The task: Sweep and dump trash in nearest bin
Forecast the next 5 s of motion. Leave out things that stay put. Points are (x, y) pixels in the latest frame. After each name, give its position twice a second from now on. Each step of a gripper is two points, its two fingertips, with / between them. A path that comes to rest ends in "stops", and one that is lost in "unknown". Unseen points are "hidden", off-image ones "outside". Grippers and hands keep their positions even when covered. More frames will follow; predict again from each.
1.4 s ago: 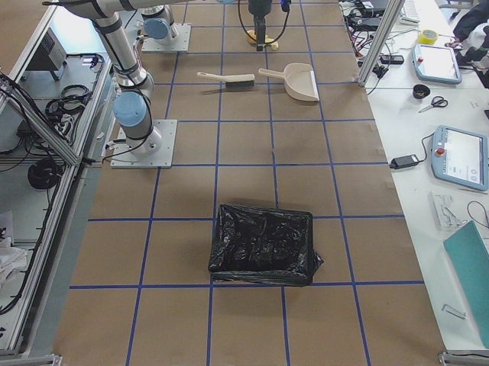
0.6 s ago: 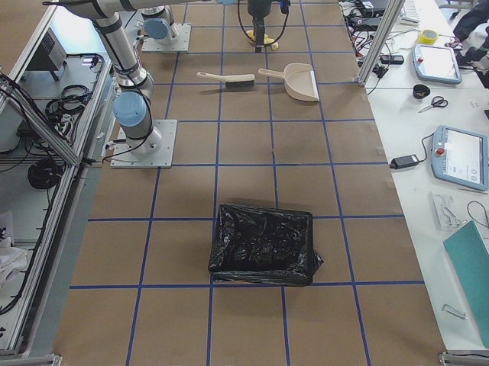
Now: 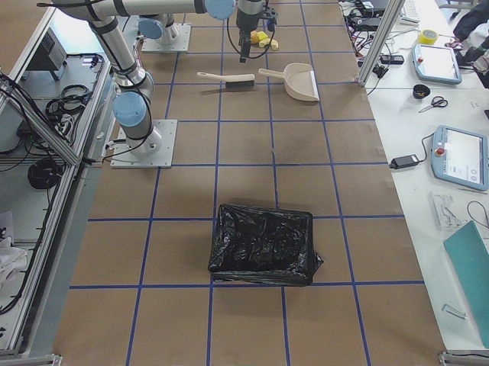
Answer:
robot's left gripper: outside/(261, 3) (266, 17)/(264, 27) (272, 39)/(272, 50) (269, 58)/(270, 69) (264, 70)/(265, 80) (263, 74)/(263, 83) (261, 77)/(261, 83) (261, 78)/(261, 80) (260, 78)/(260, 81) stops
robot's right gripper: (241, 47)/(242, 63) (212, 63)/(211, 78) (206, 69)/(204, 84) (205, 70)/(202, 84) (204, 69)/(201, 82) (206, 69)/(202, 82) (213, 69)/(210, 81) (212, 70)/(211, 81) (212, 69)/(211, 81) (210, 71)/(210, 82) (208, 73)/(208, 83)

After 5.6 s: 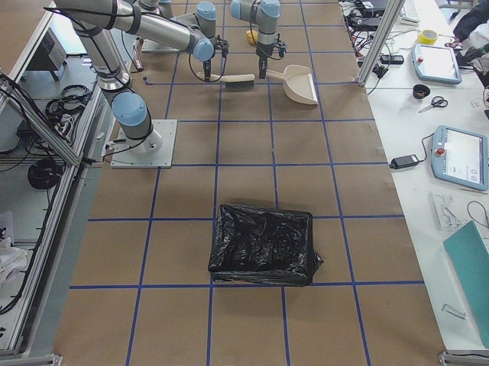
beige hand brush with dark bristles: (231, 79) (231, 79) (231, 79) (231, 79) (231, 79) (231, 79) (231, 79) (234, 81) (245, 83) (255, 85) (260, 78)
beige dustpan: (296, 83) (296, 84) (296, 84) (296, 84) (296, 84) (296, 85) (303, 73) (307, 59) (303, 37) (299, 15) (278, 11)
robot's left gripper: (260, 80)/(260, 82) (259, 78)/(260, 81) (259, 73)/(260, 83) (259, 75)/(260, 84) (259, 77)/(260, 84) (259, 80)/(259, 84) (261, 73)/(262, 77) (277, 49)/(278, 52) (283, 19)/(282, 22) outside outside
robot's right gripper: (207, 73)/(207, 82) (206, 73)/(206, 81) (206, 74)/(206, 80) (206, 75)/(206, 80) (206, 75)/(206, 80) (205, 76)/(205, 80) (205, 76)/(205, 80) (206, 78)/(206, 81) (215, 83)/(214, 87) (229, 79)/(228, 83) (236, 72)/(235, 75)

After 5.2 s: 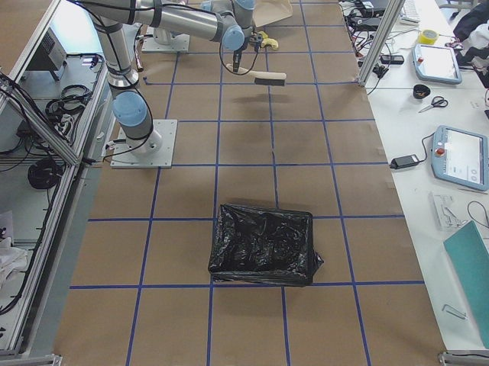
beige hand brush with dark bristles: (261, 75) (262, 71) (255, 66) (242, 61) (241, 55) (242, 50) (245, 48) (247, 45) (249, 43) (251, 41) (253, 39)
beige dustpan: (270, 9) (262, 10) (259, 13) (260, 16) stops
robot's right gripper: (236, 69)/(235, 73) (236, 63)/(236, 67) (234, 62)/(234, 65) (218, 55)/(218, 58) (215, 46)/(214, 50) (219, 40)/(218, 43) (224, 35)/(223, 38) (228, 33)/(226, 36) (226, 33)/(224, 36) (225, 36)/(223, 39) (228, 33)/(227, 36)

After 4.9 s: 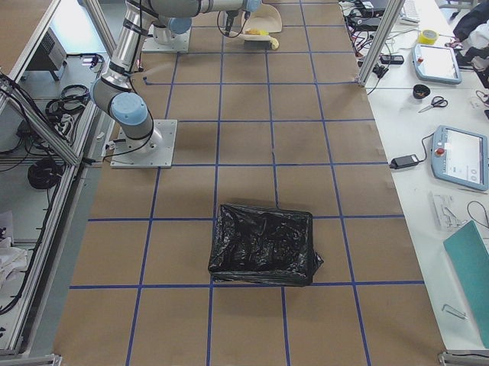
beige hand brush with dark bristles: (253, 40) (252, 34) (250, 29) (254, 29) (263, 34) (272, 39) (269, 37) (266, 34) (262, 32) (273, 45) (281, 58)
round orange-brown bread roll: (254, 33) (253, 27) (252, 22) (251, 19) hidden hidden hidden hidden (254, 19) hidden hidden
yellow sponge piece: (264, 34) (265, 28) (265, 22) (266, 19) (266, 20) (266, 20) (265, 19) (264, 17) (264, 16) hidden hidden
pale yellow croissant: (271, 43) (272, 38) (273, 33) (273, 30) (273, 30) (273, 30) (271, 28) (269, 26) (267, 24) hidden hidden
robot's right gripper: (228, 34)/(227, 37) (230, 29)/(230, 32) (228, 28)/(230, 31) (229, 28)/(231, 31) (238, 26)/(238, 29) (249, 32)/(248, 36) (243, 31)/(244, 35) (235, 30)/(237, 34) (237, 30)/(239, 34) (252, 34)/(252, 38) (257, 52)/(257, 57)

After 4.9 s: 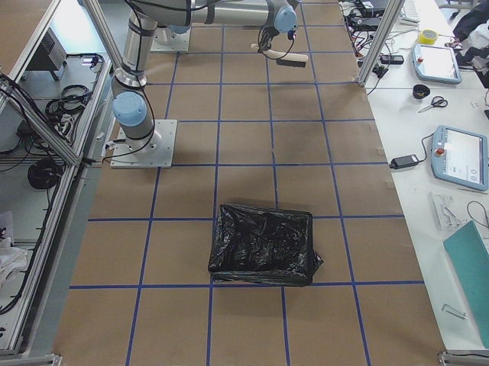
beige hand brush with dark bristles: (284, 57) (270, 62) (255, 68) (240, 73) (237, 73) stops
beige dustpan: (261, 12) (262, 8) (263, 5) (264, 1) (266, 0) (265, 0) (264, 0) hidden hidden hidden hidden
robot's right gripper: (259, 49)/(259, 53) (237, 56)/(237, 60) (221, 66)/(221, 69) (214, 69)/(214, 73) (209, 70)/(209, 73) stops

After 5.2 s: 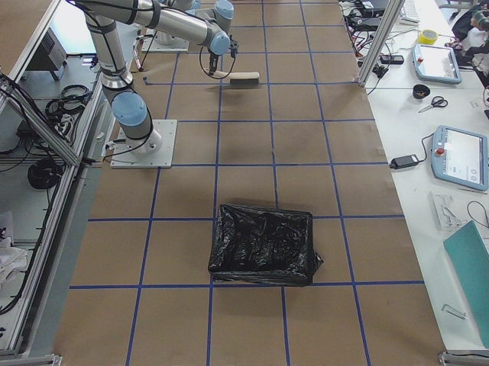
robot's left gripper: outside outside outside outside outside outside outside outside outside (293, 7)/(291, 9) (290, 24)/(288, 27)
robot's right gripper: (211, 72)/(210, 76) (211, 71)/(211, 77) (212, 68)/(212, 77) (222, 57)/(221, 68) (233, 50)/(233, 63) (250, 50)/(250, 64) (261, 42)/(261, 57) (258, 40)/(258, 54) stops

